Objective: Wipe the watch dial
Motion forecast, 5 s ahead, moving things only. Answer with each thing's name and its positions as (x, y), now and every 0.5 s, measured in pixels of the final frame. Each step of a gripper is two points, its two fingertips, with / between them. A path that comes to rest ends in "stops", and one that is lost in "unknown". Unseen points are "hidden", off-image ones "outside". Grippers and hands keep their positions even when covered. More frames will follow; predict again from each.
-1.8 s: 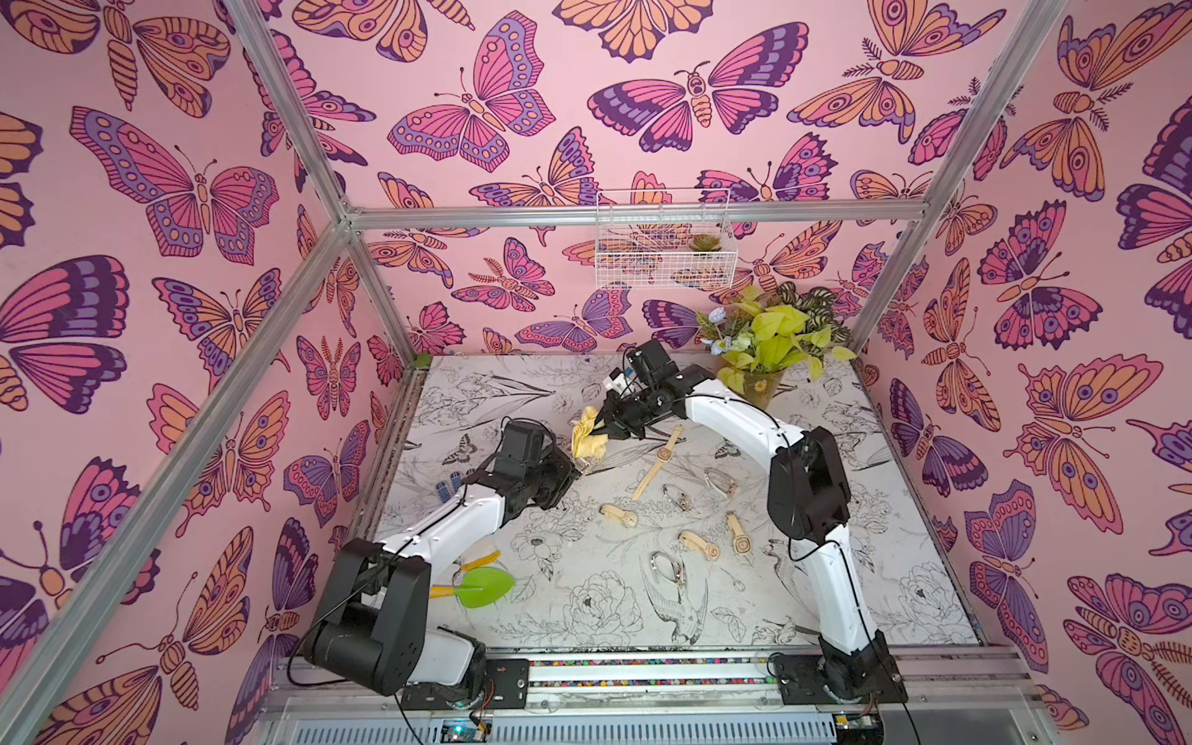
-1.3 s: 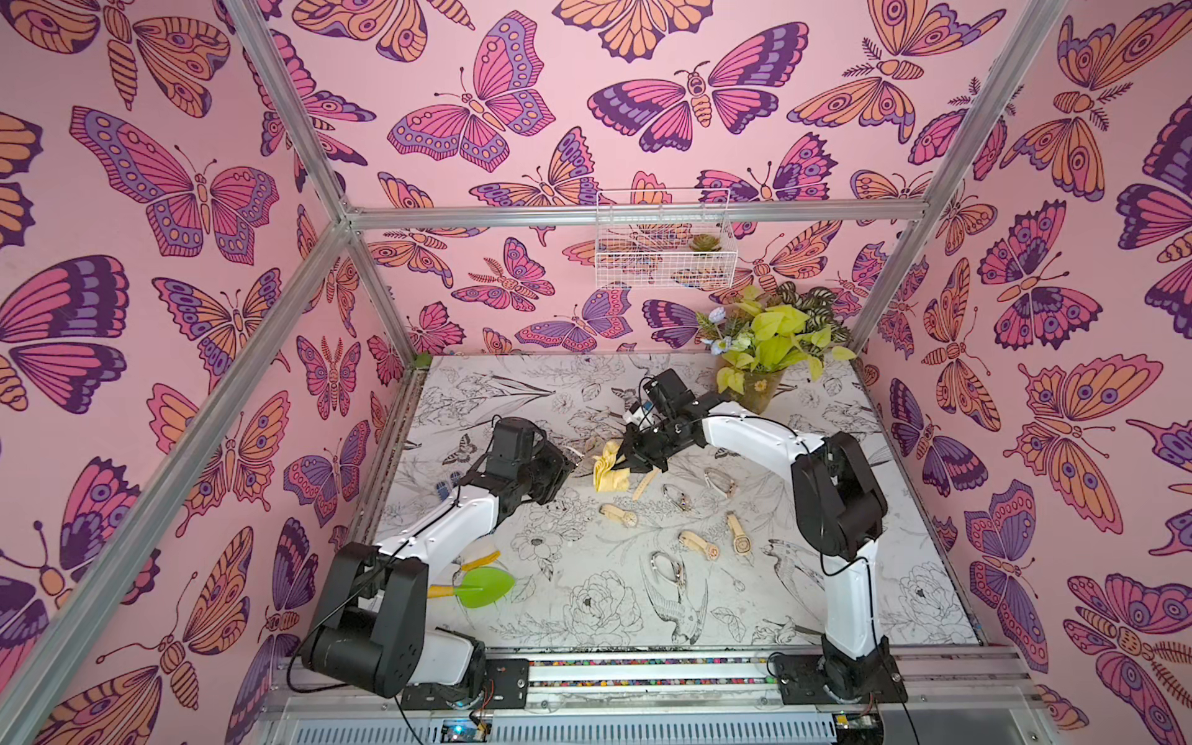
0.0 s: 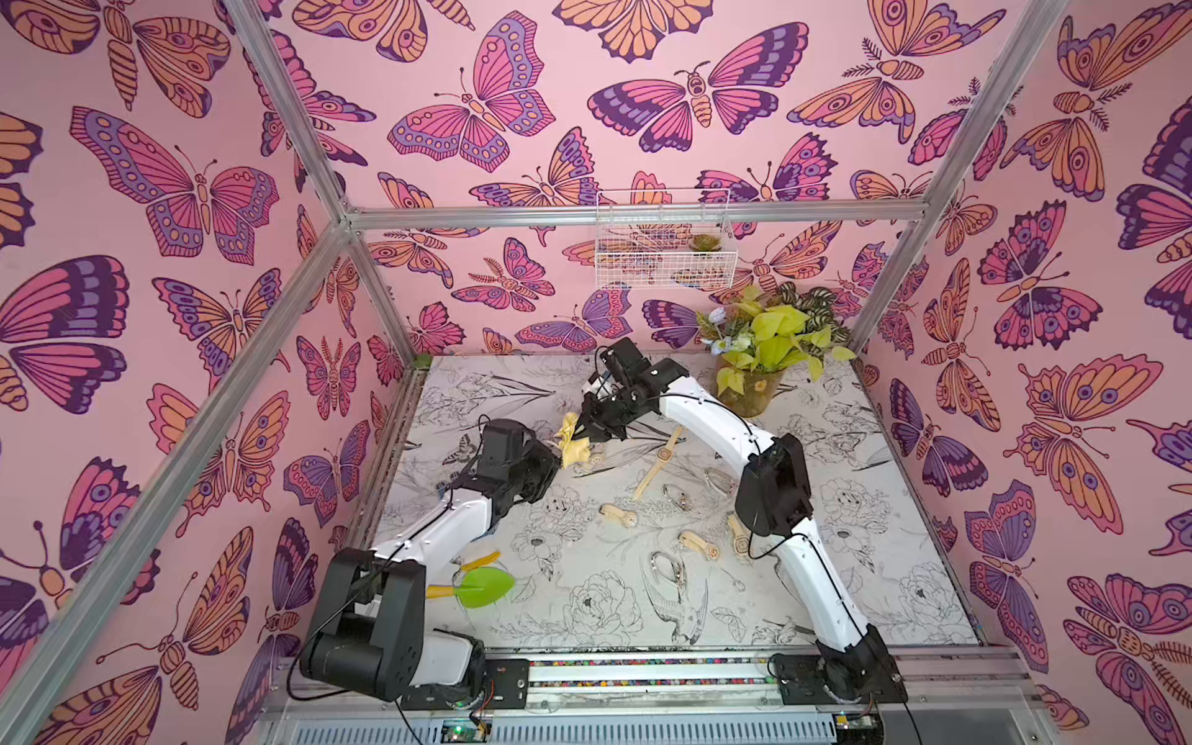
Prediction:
yellow cloth: (572, 443) (609, 430) (593, 441) (576, 452) (568, 440) (597, 422) (622, 443) (632, 461) (637, 468) stops
rose-gold metal watch: (557, 453) (551, 453) hidden hidden (566, 466) (566, 467) (562, 478) (557, 492) stops
robot's left gripper: (559, 462)/(560, 461) (553, 460)/(554, 458) (556, 458)/(556, 456) (560, 460)/(561, 459) (559, 467)/(560, 466) (568, 478)/(569, 476) (564, 484)/(565, 482) (558, 501)/(559, 500) (556, 511)/(558, 507) (545, 520)/(566, 489) (539, 496)/(571, 462)
robot's right gripper: (568, 436)/(572, 439) (610, 425)/(614, 427) (592, 466)/(595, 468) (567, 458)/(570, 459) (561, 439)/(565, 441) (605, 410)/(608, 413) (625, 442)/(628, 445) (630, 458)/(634, 460) stops

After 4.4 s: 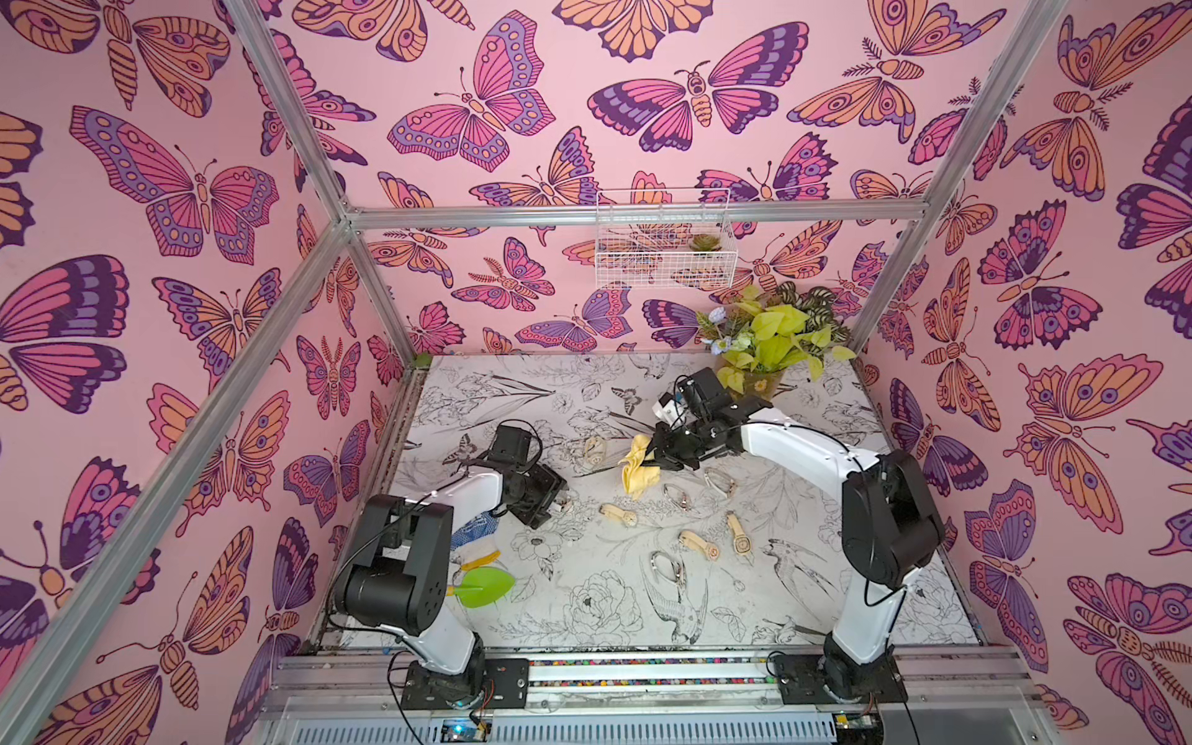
yellow cloth: (639, 469) (643, 467) (648, 465) (656, 465) (665, 467) stops
robot's left gripper: (549, 516)/(566, 489) (540, 502)/(570, 467) (542, 475)/(579, 450) (566, 450)/(603, 439) (580, 454)/(613, 448) (584, 456)/(604, 452) (582, 469)/(596, 465) (582, 481)/(588, 478) (591, 464)/(593, 463) (592, 455)/(594, 453) (586, 456)/(603, 446)
robot's right gripper: (638, 463)/(642, 464) (638, 460)/(641, 462) (643, 464)/(647, 466) (659, 461)/(663, 462) (667, 461)/(671, 463) stops

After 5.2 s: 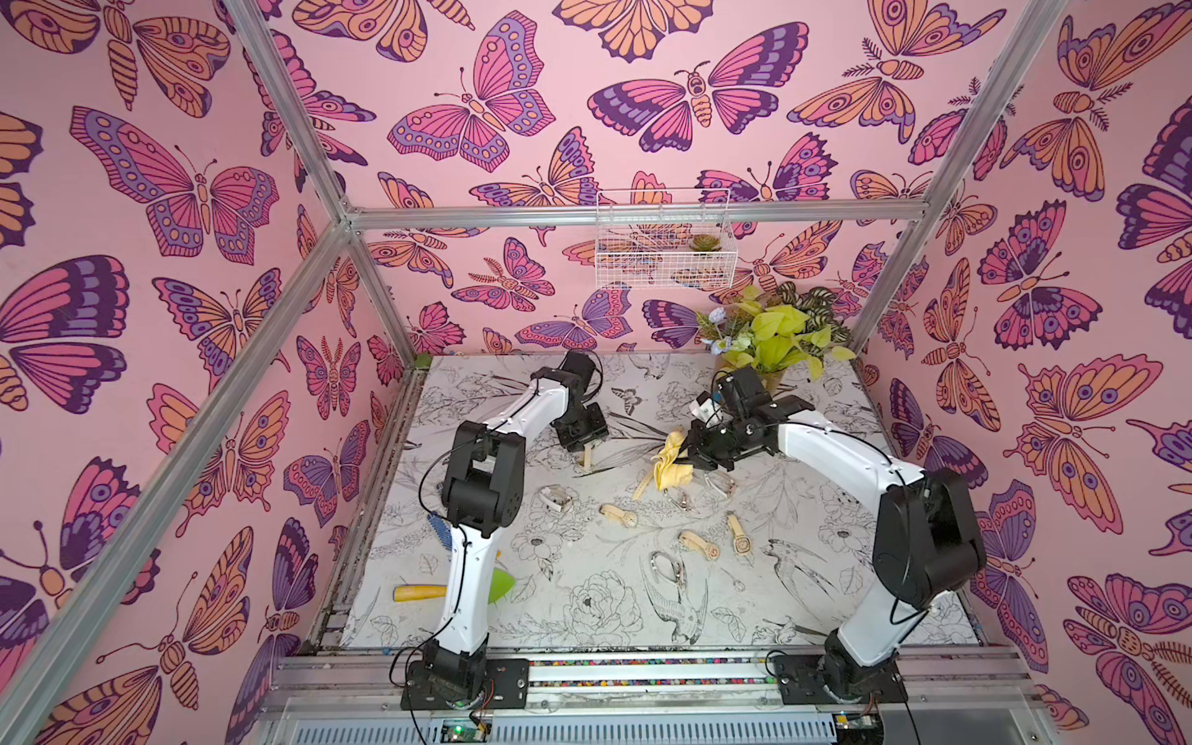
robot's left gripper: (588, 449)/(607, 440) (599, 444)/(607, 441) (585, 451)/(613, 444) (589, 459)/(616, 455) (595, 465)/(611, 464) (604, 467)/(615, 466) (595, 462)/(619, 461) (613, 434)/(614, 434) (629, 452)/(630, 452) (615, 461)/(616, 461) (600, 455)/(601, 455)

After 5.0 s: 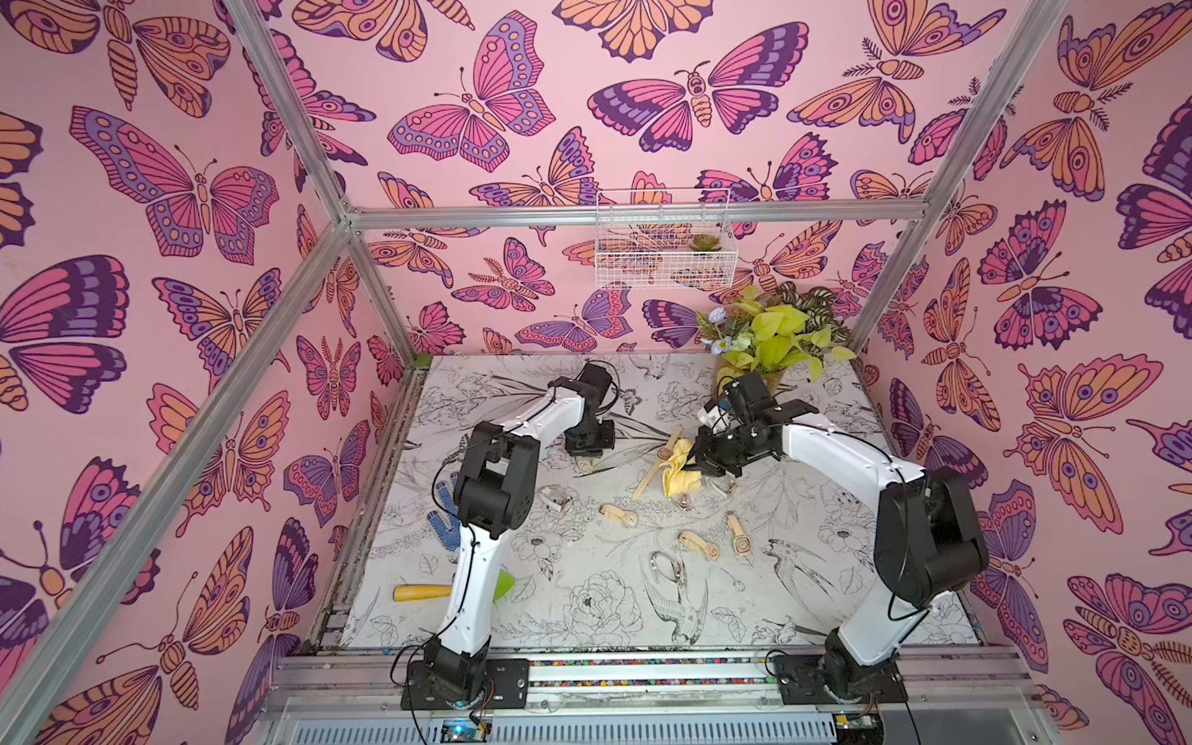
robot's left gripper: (600, 455)/(601, 455) (579, 439)/(580, 439) (563, 453)/(564, 453) (561, 468)/(562, 468) (576, 469)/(577, 469) (583, 462)/(584, 462) (596, 461)/(597, 460) (576, 459)/(601, 451) (565, 451)/(602, 428) (568, 460)/(596, 433) (574, 455)/(591, 437)

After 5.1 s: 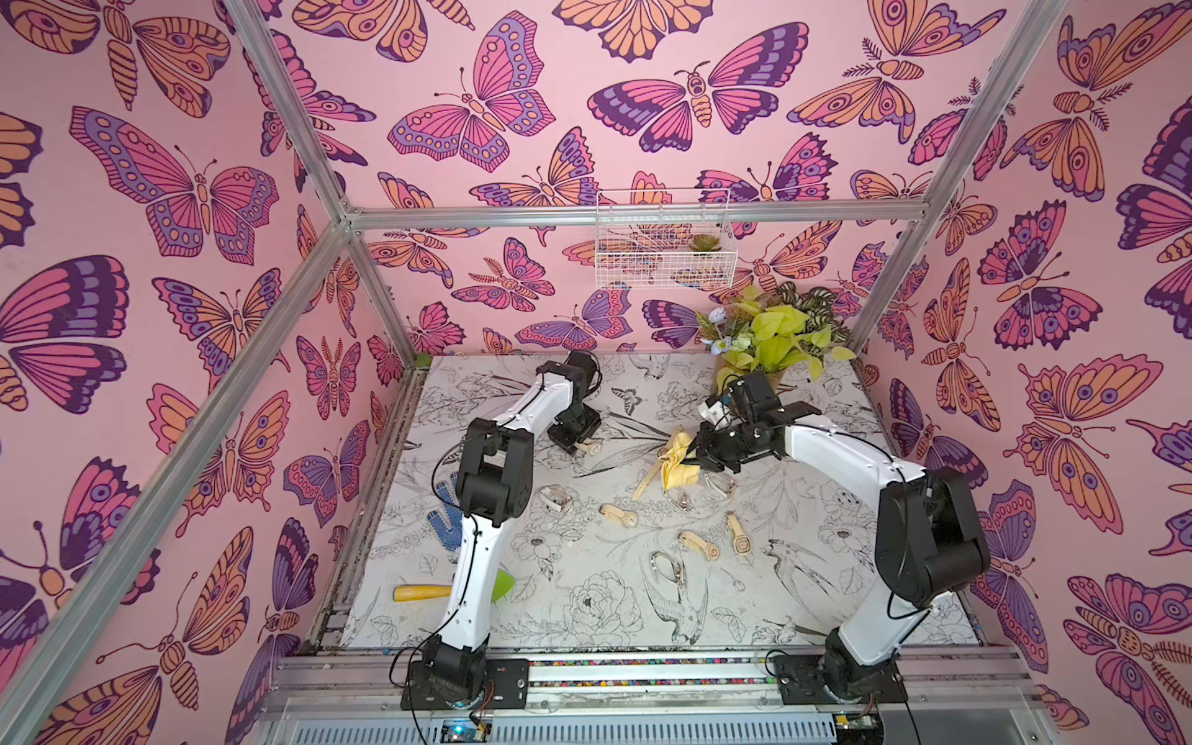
yellow cloth: (678, 464) (678, 464) (665, 462) (626, 463) (598, 466) (582, 462) (596, 447) (598, 447) (575, 460) (570, 453) (593, 418)
beige watch with white dial: (587, 445) (587, 449) (586, 454) (578, 462) (574, 463) (574, 461) (571, 455) hidden hidden hidden (564, 460)
robot's left gripper: (574, 454)/(590, 438) (580, 452)/(583, 449) (579, 455)/(581, 453) (568, 460)/(570, 458) (569, 463)/(570, 461) (568, 461)/(569, 459) (561, 453)/(563, 450) stops
robot's right gripper: (679, 460)/(682, 462) (679, 459)/(683, 461) (666, 455)/(669, 457) (620, 459)/(624, 461) (589, 464)/(593, 466) (577, 463)/(581, 466) (602, 435)/(605, 438) (598, 449)/(601, 452) (568, 463)/(572, 465) (556, 458)/(560, 461) (591, 410)/(594, 414)

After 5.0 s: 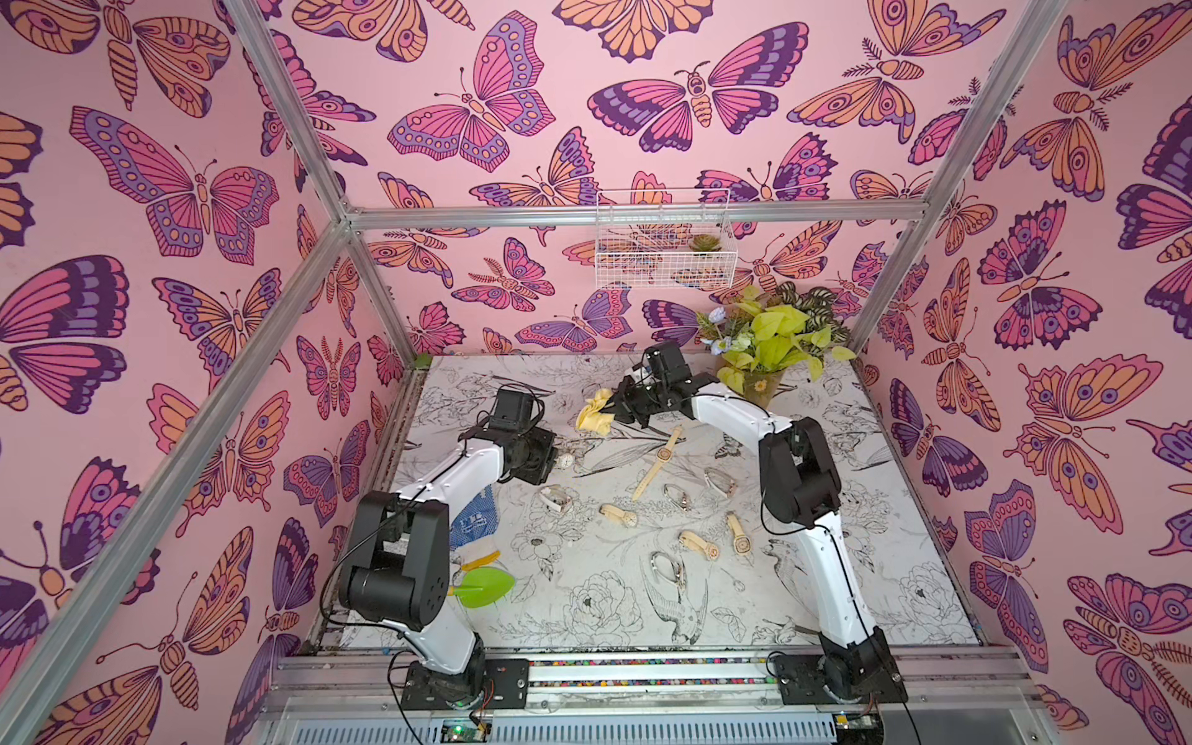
yellow cloth: (594, 415) (603, 433) (576, 469) (562, 467) (579, 452) (596, 437) (604, 438) (618, 459) (630, 471) (639, 473) (644, 475)
robot's left gripper: (556, 459)/(557, 456) (553, 459)/(554, 456) (554, 459)/(555, 456) (550, 458)/(550, 456) (555, 451)/(556, 448) (554, 452)/(555, 449) (555, 456)/(555, 453) (556, 461)/(557, 459) (555, 456)/(557, 453) (549, 462)/(554, 453) (536, 474)/(561, 439)
robot's right gripper: (596, 410)/(598, 413) (605, 429)/(608, 432) (575, 465)/(579, 467) (557, 462)/(560, 465) (575, 446)/(578, 449) (604, 420)/(607, 423) (605, 434)/(608, 437) (617, 453)/(620, 455) (630, 469)/(634, 470) (636, 471)/(640, 472) (645, 470)/(649, 472)

